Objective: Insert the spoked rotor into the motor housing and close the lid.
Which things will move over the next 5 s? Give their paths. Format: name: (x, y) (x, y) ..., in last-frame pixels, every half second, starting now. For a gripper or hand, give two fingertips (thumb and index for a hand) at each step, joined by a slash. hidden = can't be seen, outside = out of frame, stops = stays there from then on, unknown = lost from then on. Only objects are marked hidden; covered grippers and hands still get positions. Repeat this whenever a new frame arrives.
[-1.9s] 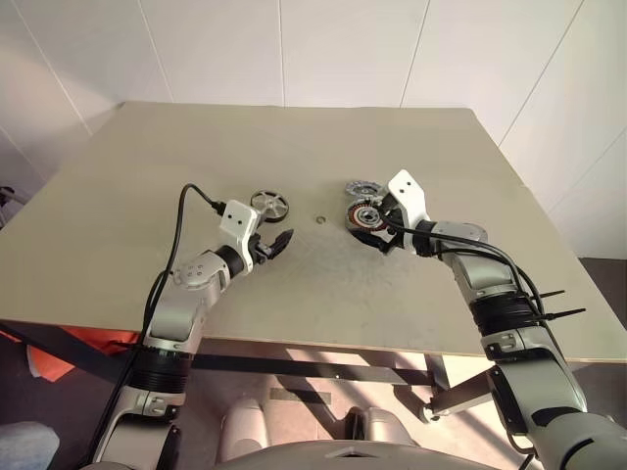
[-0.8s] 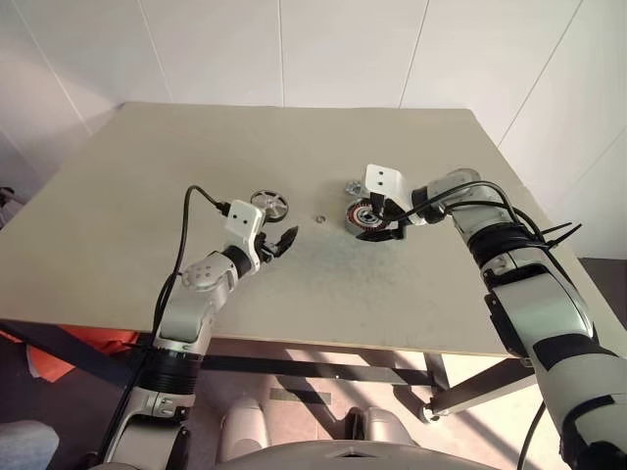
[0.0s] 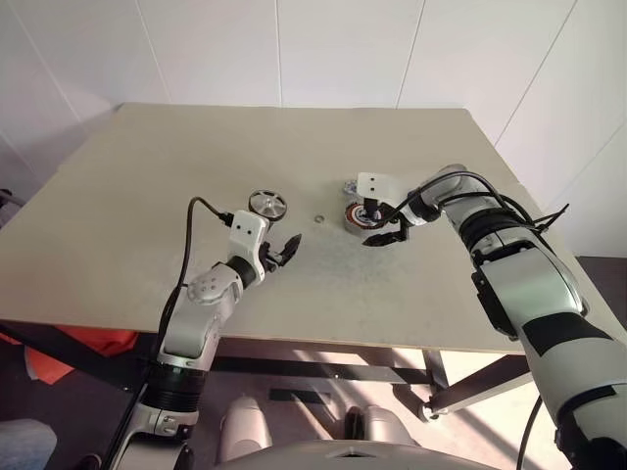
motor housing with copper coils: (365, 218) (365, 218) (365, 218) (367, 219) (372, 229) (363, 245) (356, 259) stops
gray metal lid: (363, 190) (363, 190) (363, 190) (360, 187) (356, 196) (348, 211) (341, 224) (350, 223) (362, 225) stops
left gripper: (268, 223)/(302, 234) (267, 225)/(300, 234) (266, 227)/(299, 236) (265, 226)/(298, 235) (268, 227)/(301, 236) (267, 231)/(299, 240) (265, 234)/(297, 243) (267, 232)/(299, 240) (265, 229)/(297, 238) (262, 230)/(293, 239) (260, 232)/(291, 241)
right gripper: (362, 244)/(363, 212) (362, 247)/(363, 216) (364, 237)/(364, 217) (366, 234)/(366, 219) (375, 249)/(374, 230) (368, 266)/(366, 245) (359, 283)/(357, 256) (328, 268)/(328, 229) (313, 234)/(324, 202) (310, 227)/(325, 201) (304, 226)/(321, 202)

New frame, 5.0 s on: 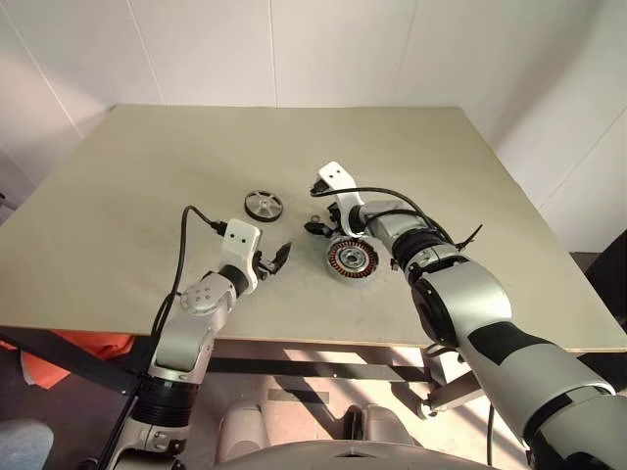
left gripper: (260, 232)/(291, 241) (258, 232)/(290, 241) (254, 233)/(285, 243) (253, 233)/(283, 242) (255, 234)/(285, 243) (255, 236)/(285, 246) (254, 239)/(284, 248) (255, 239)/(286, 248) (256, 240)/(285, 249) (267, 226)/(297, 234) (281, 207)/(312, 214)
right gripper: (304, 226)/(321, 202) (302, 227)/(319, 203) (296, 229)/(314, 206) (301, 224)/(315, 211) (309, 221)/(317, 214) (311, 221)/(317, 215) (309, 223)/(315, 217) (309, 224)/(315, 217) (310, 223)/(316, 217) (321, 198)/(327, 193) (335, 167)/(341, 162)
human hand: outside outside outside (597, 189)/(592, 199) (542, 177)/(542, 188) (527, 169)/(526, 180) (533, 167)/(531, 178) (537, 169)/(535, 180) (539, 169)/(537, 180) (542, 165)/(541, 176) (544, 160)/(546, 171)

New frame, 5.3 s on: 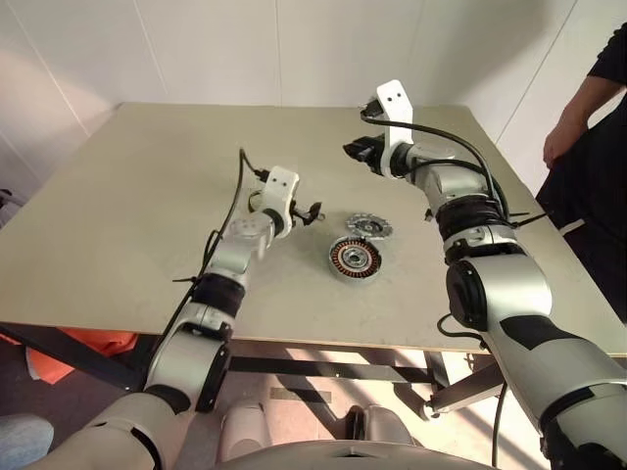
small metal ring: (320, 217) (323, 217) (324, 217) (324, 217) (324, 217) (324, 217) (324, 217) (324, 217) hidden hidden (356, 223)
left gripper: (290, 196)/(321, 202) (304, 204)/(333, 213) (313, 206)/(340, 217) (314, 209)/(339, 220) (315, 212)/(339, 222) (317, 213)/(339, 222) (318, 214)/(337, 221) (322, 215)/(333, 220) (316, 209)/(324, 212) (325, 201)/(330, 205) (355, 219)/(359, 225)
right gripper: (343, 148)/(349, 143) (356, 149)/(362, 144) (363, 150)/(369, 145) (364, 150)/(370, 145) (366, 150)/(372, 145) (369, 153)/(375, 148) (371, 152)/(377, 147) (373, 152)/(379, 147) (374, 153)/(380, 148) (382, 169)/(388, 164) (396, 193)/(404, 186)
human hand: (546, 157)/(549, 167) (538, 166)/(543, 177) (547, 170)/(551, 181) (579, 174)/(580, 184) (604, 177)/(602, 187) outside (612, 161)/(611, 171) (615, 164)/(614, 173) (619, 168)/(618, 176) outside outside

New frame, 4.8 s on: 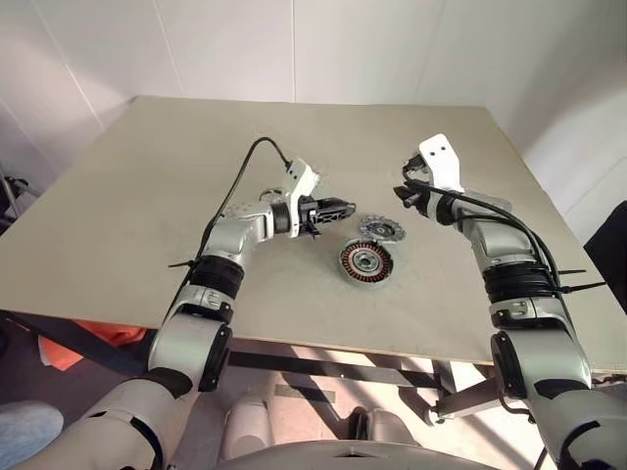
small metal ring: (352, 208) (362, 247) (364, 252) (366, 257) (366, 259) (365, 260) stops
left gripper: (352, 204)/(356, 209) (361, 243)/(363, 249) (363, 248)/(366, 254) (366, 253)/(368, 259) (362, 245)/(366, 252) (350, 220)/(357, 229) (333, 201)/(344, 211) (294, 204)/(305, 211) (290, 192)/(302, 198) stops
right gripper: (394, 190)/(400, 185) (400, 197)/(409, 187) (396, 207)/(405, 196) (393, 218)/(401, 205) (389, 226)/(395, 212) (381, 235)/(386, 222) (375, 241)/(379, 231) (370, 249)/(373, 244) (369, 258)/(372, 254) stops

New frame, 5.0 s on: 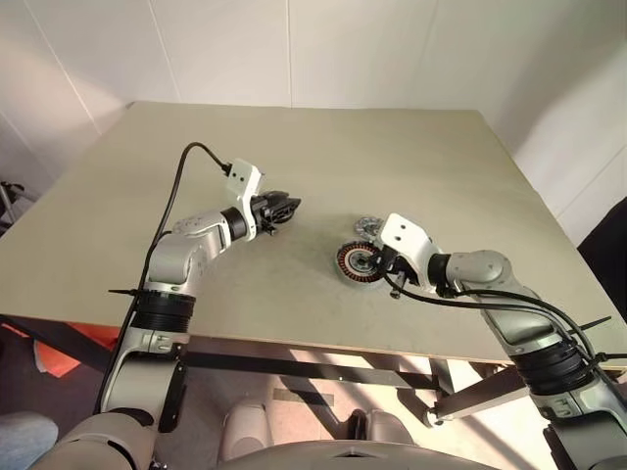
spoked rotor: (275, 207) (275, 207) (273, 208) (274, 206) (274, 205) (275, 205) (279, 206) (282, 204) (288, 202) (362, 226) (366, 249)
left gripper: (289, 194)/(302, 200) (292, 199)/(304, 206) (291, 200)/(303, 207) (279, 203)/(288, 210) (267, 207)/(273, 213) (266, 208)/(271, 213) (275, 203)/(278, 209) (282, 208)/(285, 213) (287, 211)/(290, 215) (353, 235)/(354, 241) (359, 257)/(359, 262)
right gripper: (367, 260)/(370, 257) (366, 253)/(369, 249) (356, 258)/(359, 254) (358, 247)/(360, 242) (359, 235)/(362, 231) (361, 228)/(364, 224) (364, 228)/(367, 224) (367, 229)/(370, 225) (371, 224)/(374, 220) (423, 206)/(427, 201) (424, 211)/(428, 206)

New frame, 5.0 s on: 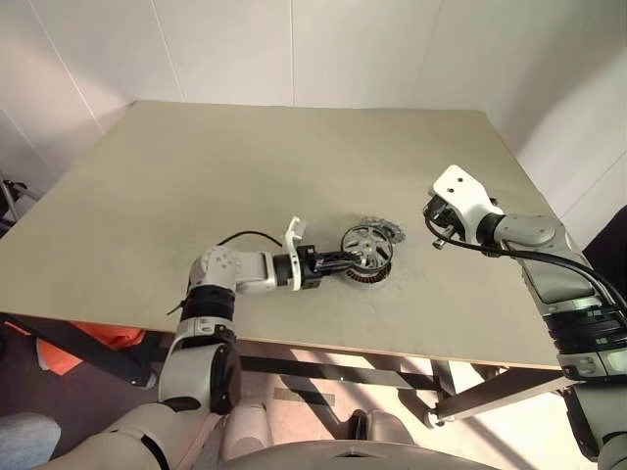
motor housing with copper coils: (364, 264) (365, 264) (367, 264) (364, 264) (358, 264) (357, 264) (357, 264) (357, 264) (355, 264) (350, 262) (347, 256)
spoked rotor: (366, 249) (366, 254) (368, 256) (364, 259) (358, 260) (357, 260) (357, 260) (357, 260) (355, 260) (349, 258) (346, 252)
left gripper: (359, 257)/(359, 262) (362, 259)/(362, 265) (363, 262)/(363, 268) (356, 262)/(357, 268) (338, 255)/(338, 261) (324, 249)/(321, 256) (302, 234)/(300, 239) (293, 231)/(291, 236) (285, 239)/(284, 244) (283, 243)/(281, 248) (282, 248)/(280, 253)
right gripper: (424, 211)/(428, 206) (424, 209)/(428, 204) (424, 209)/(428, 204) (417, 208)/(421, 204) (394, 211)/(398, 207) (364, 232)/(366, 228) (354, 253)/(356, 249) (374, 248)/(375, 243) (374, 260)/(375, 255) (366, 268)/(367, 261) (359, 264)/(360, 252)
human hand: outside outside outside outside outside outside outside outside outside (610, 171)/(609, 181) (597, 166)/(595, 178)

